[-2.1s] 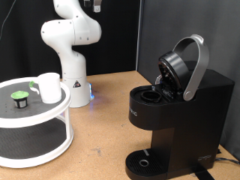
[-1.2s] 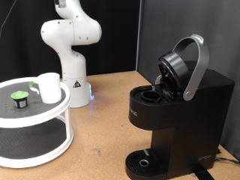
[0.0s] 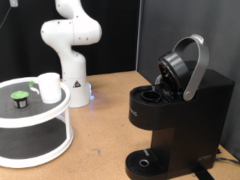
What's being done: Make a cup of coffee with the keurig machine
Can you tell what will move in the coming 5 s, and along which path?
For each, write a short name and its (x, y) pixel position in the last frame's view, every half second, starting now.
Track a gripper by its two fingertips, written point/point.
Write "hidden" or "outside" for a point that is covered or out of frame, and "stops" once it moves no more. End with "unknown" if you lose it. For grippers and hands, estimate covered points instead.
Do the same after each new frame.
gripper: (26, 7)/(25, 4) (11, 7)/(13, 3) (14, 10)/(11, 6) (18, 23)/(7, 20) (22, 29)/(6, 27) (26, 55)/(8, 49) (29, 57)/(7, 53) (30, 69)/(8, 65) (30, 77)/(9, 72) (28, 83)/(7, 78) (26, 88)/(6, 82)

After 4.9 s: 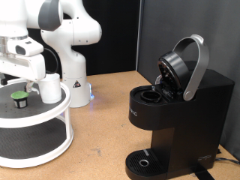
coffee pod with green lid: (20, 99) (20, 99) (22, 99) (23, 99) (25, 99) (25, 99) (25, 99) (25, 97) (25, 96) (20, 81) (25, 78)
gripper: (27, 87)/(6, 81) (26, 93)/(5, 87) (28, 97)/(8, 91) (29, 97)/(9, 92) (32, 98)/(12, 93) (37, 98)/(17, 93) (38, 98)/(17, 93) (37, 98)/(18, 94) (33, 97)/(21, 94) (32, 90)/(20, 88) (27, 76)/(15, 75)

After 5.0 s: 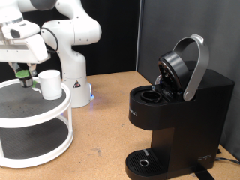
coffee pod with green lid: (25, 78) (34, 75) (44, 72) (53, 69) (62, 63) (71, 56) (84, 49) (101, 42) (111, 41) (123, 44) (128, 45)
gripper: (27, 76)/(15, 75) (34, 73)/(25, 73) (37, 70)/(31, 70) (44, 69)/(44, 69) (55, 66)/(55, 65) (66, 56)/(66, 54) (72, 52)/(71, 50) (94, 40)/(91, 39) (100, 40)/(96, 39) (116, 39)/(113, 38) (127, 40)/(123, 40)

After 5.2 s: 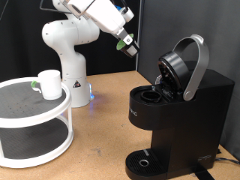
coffee pod with green lid: (128, 46) (132, 57) (136, 68) (142, 76) (147, 84) (148, 88) (149, 92) (151, 96) stops
gripper: (128, 40)/(124, 40) (128, 45)/(124, 43) (132, 61)/(128, 58) (140, 69)/(136, 66) (146, 79)/(141, 75) (149, 84)/(144, 79) (149, 90)/(144, 85) (151, 91)/(146, 86) (153, 92)/(145, 85) (152, 86)/(143, 79) (143, 76)/(134, 69)

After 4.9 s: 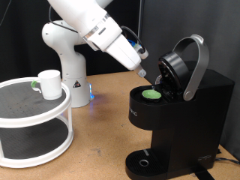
gripper: (143, 76)/(135, 70) (140, 69)/(132, 63) (133, 47)/(125, 43) (133, 40)/(126, 37) (154, 32)/(145, 30) (177, 26)/(165, 25) (179, 27)/(165, 24) (195, 16)/(179, 15) (209, 15)/(192, 14) (216, 22)/(198, 20) (214, 30)/(203, 28)

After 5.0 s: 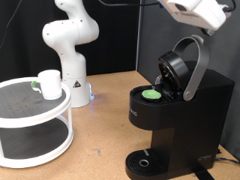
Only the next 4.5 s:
black Keurig lid with silver handle: (183, 67) (183, 67) (180, 68) (175, 68) (169, 72) (164, 79) (161, 84) (160, 87) (160, 89) (160, 90)
gripper: (214, 30)/(203, 28) (208, 35)/(207, 34) (205, 36)/(205, 36) (196, 34)/(195, 34) (179, 35)/(179, 35) (160, 44)/(160, 44) (143, 58)/(143, 58) (132, 72)/(132, 72) (129, 81)/(129, 81) (126, 92)/(126, 92)

